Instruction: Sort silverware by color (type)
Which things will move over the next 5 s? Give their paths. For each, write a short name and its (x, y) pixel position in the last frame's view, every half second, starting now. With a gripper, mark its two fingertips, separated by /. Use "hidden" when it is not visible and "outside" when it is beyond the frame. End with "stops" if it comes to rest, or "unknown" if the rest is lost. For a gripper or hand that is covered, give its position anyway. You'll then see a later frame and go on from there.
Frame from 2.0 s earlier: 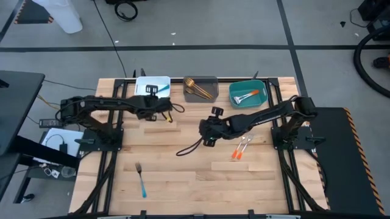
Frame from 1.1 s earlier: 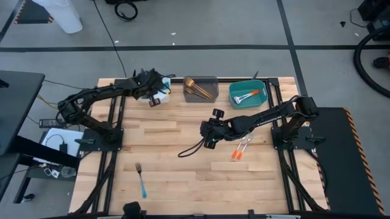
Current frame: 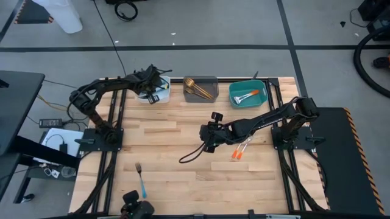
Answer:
robot's left gripper: (152, 89)/(152, 89) (153, 91)/(153, 92) (152, 87)/(154, 91) (153, 94)/(154, 98) (154, 116)/(153, 120) (155, 133)/(153, 137) (149, 150)/(146, 153) (148, 157)/(144, 160) (143, 168)/(139, 171) (144, 175)/(140, 178) (141, 177)/(139, 179)

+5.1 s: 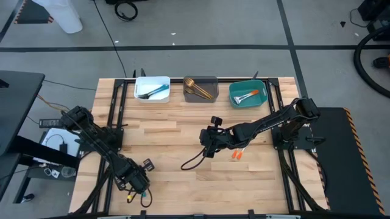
teal-handled fork: (141, 180) (141, 180) (142, 176) (145, 162) (148, 148) (150, 135) (149, 124) (150, 111) (152, 99) (151, 91) (151, 89)
robot's left gripper: (141, 176)/(139, 178) (140, 176)/(138, 177) (139, 176)/(139, 176) (142, 169)/(142, 170) (146, 149)/(146, 149) (147, 133)/(147, 134) (144, 123)/(144, 124) (148, 109)/(148, 110) (151, 96)/(151, 96) (148, 89)/(148, 89) (149, 87)/(149, 87)

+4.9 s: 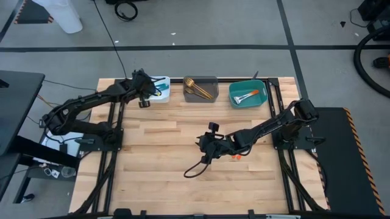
robot's left gripper: (148, 87)/(148, 88) (150, 87)/(150, 87) (152, 87)/(152, 87) (150, 90)/(150, 91) (149, 93)/(150, 95) (151, 87)/(153, 91) (165, 90)/(167, 95) (173, 102)/(174, 107) (177, 107)/(177, 111) (173, 118)/(173, 123) (173, 118)/(173, 123)
robot's right gripper: (196, 143)/(197, 138) (196, 143)/(197, 138) (196, 145)/(197, 140) (196, 145)/(197, 141) (196, 145)/(197, 141) (196, 145)/(197, 140) (196, 144)/(197, 139) (206, 137)/(207, 133) (217, 130)/(219, 126) (229, 131)/(231, 127) (242, 141)/(242, 137)

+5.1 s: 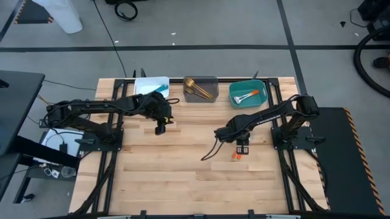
orange-handled fork: (245, 147) (245, 147) (245, 147) (243, 145) (237, 139) (231, 134) (234, 125) (238, 116) (235, 116) (228, 123) (223, 127)
robot's left gripper: (173, 118)/(173, 123) (175, 117)/(175, 121) (174, 118)/(174, 122) (171, 119)/(172, 123) (164, 123)/(164, 127) (165, 123)/(166, 127) (166, 122)/(167, 126) (166, 122)/(167, 126) (178, 128)/(177, 132) (189, 124)/(188, 132) (203, 130)/(201, 139)
robot's right gripper: (244, 141)/(244, 137) (249, 145)/(248, 141) (248, 146)/(246, 142) (248, 145)/(248, 144) (244, 147)/(244, 147) (231, 136)/(231, 136) (234, 119)/(234, 119) (239, 110)/(239, 110) (234, 118)/(233, 118) (226, 124)/(226, 124) (214, 133)/(214, 133)

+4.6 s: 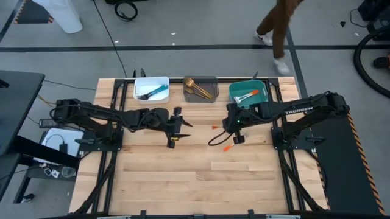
orange-handled fork: (227, 124) (222, 128) (218, 131) (215, 133) hidden hidden hidden (209, 134) hidden hidden hidden
robot's left gripper: (192, 126)/(190, 135) (204, 131)/(202, 140) (208, 130)/(207, 139) (211, 131)/(210, 140) (211, 137)/(210, 143) (211, 140)/(210, 140) (210, 139)/(210, 139) (210, 135)/(210, 135) (193, 144)/(193, 145) (186, 143)/(187, 144) (179, 141)/(183, 146)
robot's right gripper: (224, 126)/(224, 126) (212, 134)/(212, 134) (209, 136)/(209, 135) (207, 136)/(207, 136) (203, 137)/(203, 136) (203, 137)/(203, 137) (204, 135)/(204, 133) (208, 132)/(208, 124) (214, 133)/(214, 126) (214, 124)/(217, 118) (212, 132)/(213, 126)

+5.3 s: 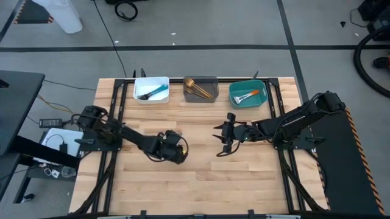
orange-handled fork: (175, 142) (177, 142) (179, 143) (183, 144) (192, 143) (205, 137) (213, 132) (217, 129) (218, 129) (220, 129) (225, 124)
robot's left gripper: (178, 142)/(182, 146) (180, 142)/(184, 145) (176, 145)/(181, 147) (179, 147)/(179, 147) (193, 143)/(194, 143) (206, 135)/(206, 136) (217, 130)/(217, 131) (220, 128)/(220, 128) (222, 126)/(222, 127) (220, 125)/(222, 128) (210, 135)/(212, 140)
robot's right gripper: (213, 134)/(214, 128) (214, 139)/(214, 133) (215, 142)/(214, 136) (215, 145)/(215, 138) (218, 142)/(218, 136) (222, 139)/(222, 133) (223, 131)/(223, 127) (223, 124)/(222, 121) (222, 123)/(222, 123) (223, 125)/(223, 125) (229, 118)/(229, 118)

